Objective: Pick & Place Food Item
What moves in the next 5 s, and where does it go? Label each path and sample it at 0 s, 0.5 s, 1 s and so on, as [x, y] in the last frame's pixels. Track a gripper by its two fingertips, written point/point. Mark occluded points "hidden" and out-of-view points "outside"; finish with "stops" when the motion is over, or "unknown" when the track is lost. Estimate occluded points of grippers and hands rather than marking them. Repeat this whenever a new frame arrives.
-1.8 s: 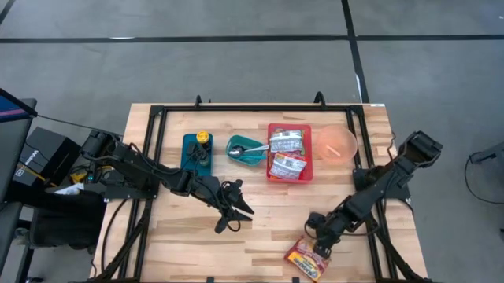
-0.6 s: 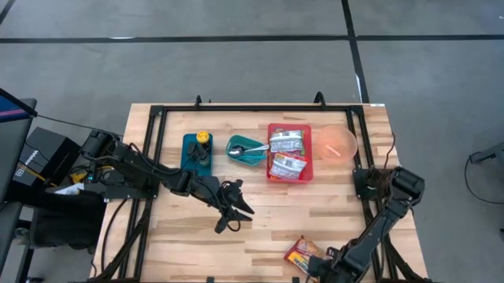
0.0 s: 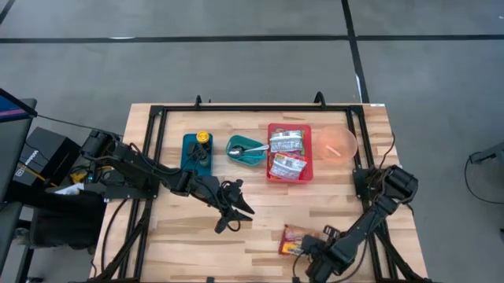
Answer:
robot's right gripper: [318, 254]/[318, 254] [323, 227]/[323, 227] [329, 231]/[329, 231] [295, 260]/[295, 260] [290, 263]/[290, 263] [295, 257]/[295, 257] [295, 260]/[296, 249] [291, 258]/[291, 250] [287, 256]/[287, 249] [284, 260]/[284, 253] [287, 260]/[287, 253]

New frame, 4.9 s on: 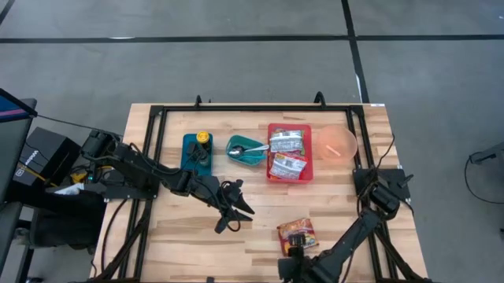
red ramen noodle packet: [297, 237] [299, 234] [299, 232] [299, 231] [299, 229] [301, 226] [303, 223] [294, 225] [292, 205] [299, 173] [308, 140]
robot's right gripper: [287, 260]/[287, 253] [289, 254]/[289, 248] [291, 248]/[291, 242] [289, 244]/[289, 238] [287, 241]/[287, 239] [287, 240]/[287, 240] [293, 229]/[293, 229] [292, 222]/[292, 222] [292, 205]/[292, 205] [294, 167]/[294, 167] [305, 133]/[305, 133]

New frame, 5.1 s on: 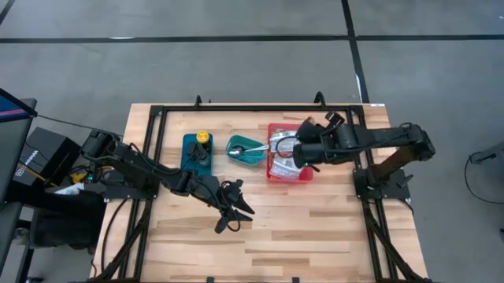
red ramen noodle packet: [310, 133] [309, 134] [309, 135] [303, 140] [297, 144] [292, 146] [288, 148] stops
robot's right gripper: [308, 130]/[308, 130] [308, 130]/[308, 130] [305, 129]/[305, 129] [300, 133]/[300, 133] [284, 139]/[284, 139] [277, 150]/[277, 150] [276, 158]/[276, 158] [276, 162]/[277, 157] [277, 163]/[279, 156] [282, 160]/[284, 154] [291, 176]/[291, 175]

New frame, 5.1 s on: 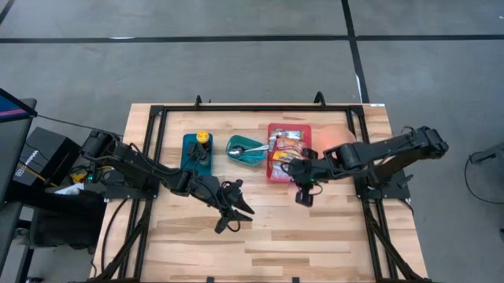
robot's left gripper: [254, 215]/[252, 220] [258, 198]/[257, 204] [256, 185]/[254, 190] [233, 164]/[232, 166] [209, 155]/[209, 156] [199, 156]/[199, 156] [194, 149]/[194, 149] [189, 147]/[189, 147] [172, 140]/[172, 140] [157, 138]/[157, 138] [145, 137]/[145, 137]
robot's right gripper: [291, 179]/[291, 179] [287, 198]/[287, 198] [270, 189]/[270, 189] [270, 157]/[270, 157] [283, 143]/[283, 143] [292, 157]/[292, 157] [328, 146]/[328, 146] [348, 141]/[348, 141] [357, 141]/[357, 141] [376, 138]/[376, 138] [385, 138]/[385, 138]

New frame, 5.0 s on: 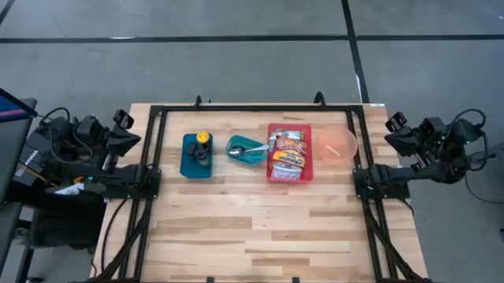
robot's left gripper: [145, 137]/[145, 137] [133, 137]/[133, 137] [149, 143]/[149, 143] [174, 154]/[174, 155] [185, 162]/[185, 162] [193, 167]/[192, 167] [196, 170]/[196, 170] stops
robot's right gripper: [385, 138]/[385, 138] [381, 139]/[381, 139] [367, 143]/[367, 143] [348, 151]/[348, 151] [332, 160]/[332, 160] [320, 168]/[320, 168] [316, 173]/[316, 173] stops

